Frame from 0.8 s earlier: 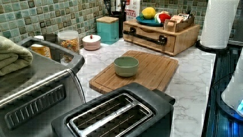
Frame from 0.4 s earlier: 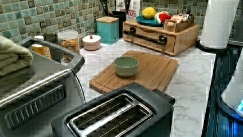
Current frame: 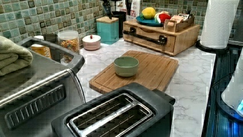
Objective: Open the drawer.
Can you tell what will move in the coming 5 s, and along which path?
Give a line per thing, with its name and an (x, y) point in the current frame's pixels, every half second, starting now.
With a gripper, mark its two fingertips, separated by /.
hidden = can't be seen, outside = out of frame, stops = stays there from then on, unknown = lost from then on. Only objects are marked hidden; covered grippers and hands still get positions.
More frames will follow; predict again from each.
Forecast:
black robot gripper: (110, 19)/(129, 15) (112, 25)/(127, 19) (116, 29)/(129, 22) (124, 30)/(136, 23) (132, 30)/(144, 23) (132, 31)/(144, 24) (131, 32)/(143, 26) (130, 34)/(142, 30) (130, 36)/(141, 30) (131, 40)/(143, 34) (134, 50)/(145, 43)

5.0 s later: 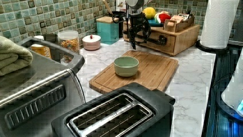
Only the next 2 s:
wooden drawer with black handle: (156, 36) (156, 36) (151, 38) (147, 40) (145, 42)
black robot gripper: (134, 50)/(145, 43) (136, 52)/(148, 46) (130, 53)/(143, 47) (125, 54)/(138, 49) (121, 55)/(135, 50)

